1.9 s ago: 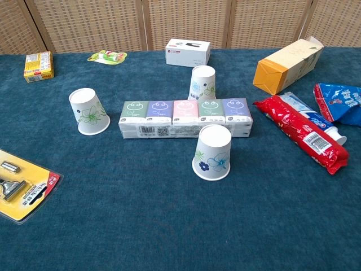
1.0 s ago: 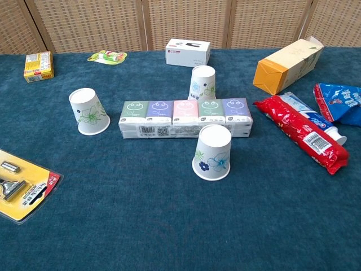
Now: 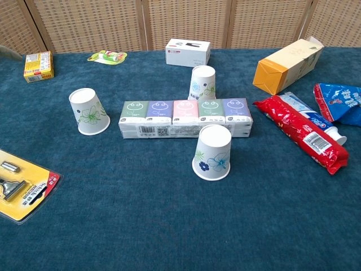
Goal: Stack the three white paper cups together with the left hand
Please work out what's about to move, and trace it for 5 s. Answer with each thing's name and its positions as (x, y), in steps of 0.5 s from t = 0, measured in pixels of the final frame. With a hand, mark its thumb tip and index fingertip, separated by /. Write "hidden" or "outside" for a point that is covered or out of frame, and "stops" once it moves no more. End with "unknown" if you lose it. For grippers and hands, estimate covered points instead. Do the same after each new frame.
white paper cup with green flower: (89, 112) (89, 112) (89, 112) (88, 114) (84, 109) (87, 91) (114, 87) (170, 102) (201, 114) (213, 119) (215, 143)
five-fingered robot hand: (0, 97)/(21, 58) (54, 110)/(73, 72) (82, 119)/(99, 89) (88, 122)/(101, 101) (84, 116)/(96, 97) (85, 100)/(102, 80) (109, 97)/(132, 74) (163, 112)/(189, 90) (196, 124)/(221, 103) (207, 129)/(231, 110) (196, 137)/(236, 97)

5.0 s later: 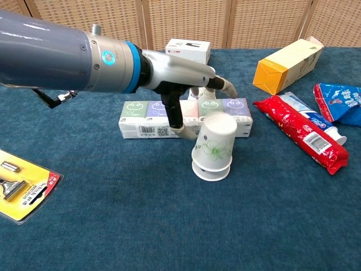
white paper cup with green flower: (215, 143) (213, 150) stops
white paper cup with green flower and blue logo: (202, 86) (202, 86) (202, 86) (202, 86) (202, 86) (202, 88) (201, 89) (199, 85) (190, 60) (201, 65) (218, 89)
five-fingered robot hand: (196, 137)/(236, 97) (157, 110)/(188, 71) (166, 93)/(191, 54) (187, 93)/(207, 58) (203, 95)/(219, 64) (209, 97)/(219, 81) (206, 95)/(216, 82) (205, 88)/(214, 76) (194, 61)/(205, 48) (204, 66)/(218, 54) (221, 91)/(239, 78)

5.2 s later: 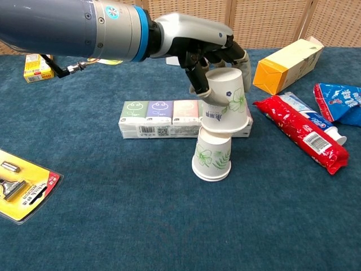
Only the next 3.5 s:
white paper cup with green flower: (213, 150) (213, 150) (208, 153) (203, 157) stops
white paper cup with green flower and blue logo: (225, 101) (220, 112) (208, 129) (204, 149) (204, 153) stops
white paper cup with blue flowers: (212, 153) (212, 153) (208, 156) (203, 159) stops
five-fingered robot hand: (228, 103)/(247, 90) (223, 115)/(243, 103) (210, 132)/(231, 121) (185, 144)/(224, 117) (135, 119)/(173, 77) (61, 88)/(91, 38) (0, 71)/(24, 20) outside

